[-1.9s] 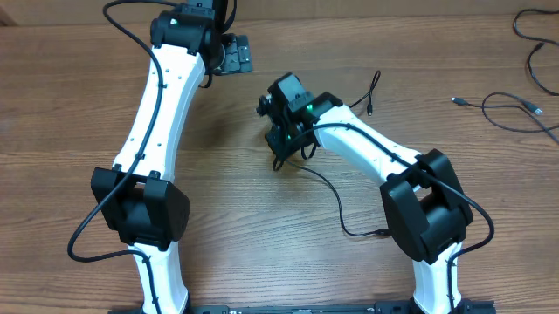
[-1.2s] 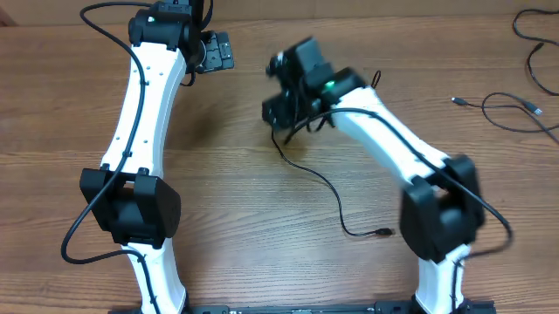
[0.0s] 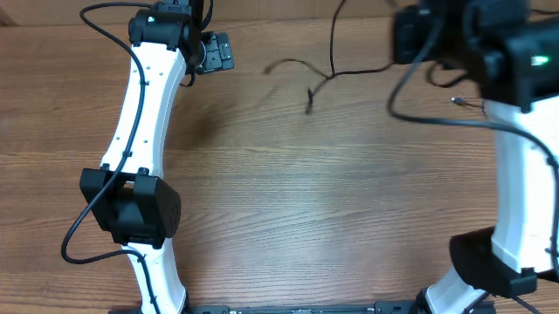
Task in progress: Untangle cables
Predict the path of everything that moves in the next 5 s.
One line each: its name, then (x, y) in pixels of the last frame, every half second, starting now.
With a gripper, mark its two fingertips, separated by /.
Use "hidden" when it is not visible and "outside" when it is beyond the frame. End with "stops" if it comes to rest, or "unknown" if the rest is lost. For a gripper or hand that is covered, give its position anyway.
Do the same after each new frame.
black USB cable: (358, 66) (507, 120) (523, 142) (520, 139) (533, 169) (538, 182) (532, 165) (540, 170) (546, 182) (546, 194) (538, 195)
robot's left gripper: (180, 69)/(223, 60) (180, 69)/(223, 60) (180, 69)/(223, 59) (181, 66)/(224, 56) (181, 66)/(225, 56) (182, 66)/(225, 56) (184, 67)/(227, 57) (184, 67)/(227, 57) (186, 69)/(229, 59) (191, 67)/(233, 56) (192, 67)/(235, 56)
robot's right gripper: (408, 31)/(408, 31) outside outside outside outside outside outside outside outside outside outside

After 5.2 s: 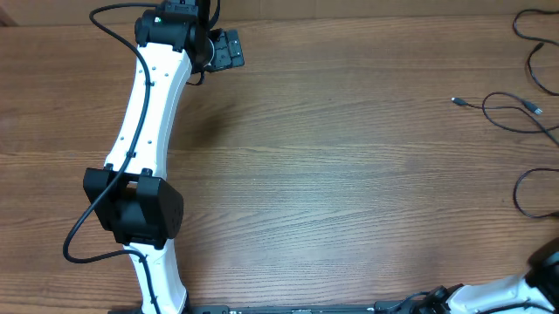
robot's left gripper: (192, 67)/(235, 56) (192, 64)/(235, 53) (196, 61)/(238, 50) (196, 66)/(239, 55) (198, 73)/(241, 63) (197, 81)/(240, 71) stops
robot's right gripper: outside (546, 118)/outside (406, 38)/(445, 34) (398, 12)/outside (470, 67)/outside (426, 130)/(493, 111) (432, 150)/(497, 140) (418, 145)/(472, 136) (397, 189)/(438, 189) (402, 202)/(443, 206) (401, 204)/(443, 208)

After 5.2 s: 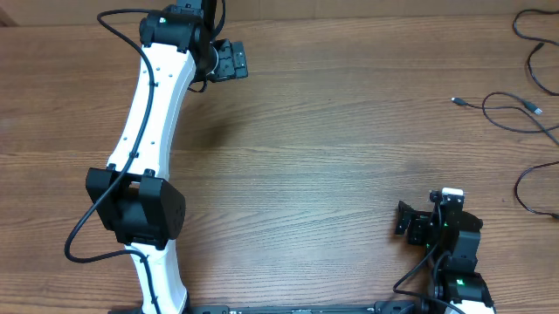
robot's left gripper: (197, 78)/(240, 70) (197, 36)/(245, 34) (147, 84)/(196, 71) (129, 151)/(177, 143) (123, 177)/(168, 165) (135, 190)/(179, 178) stops
robot's right gripper: (401, 204)/(443, 208) (401, 204)/(442, 208) (401, 204)/(442, 208) (401, 204)/(442, 208) (401, 204)/(442, 208) (401, 204)/(442, 208) (401, 204)/(442, 208) (401, 204)/(442, 208) (408, 182)/(452, 183) (396, 181)/(440, 175) (394, 181)/(438, 175)

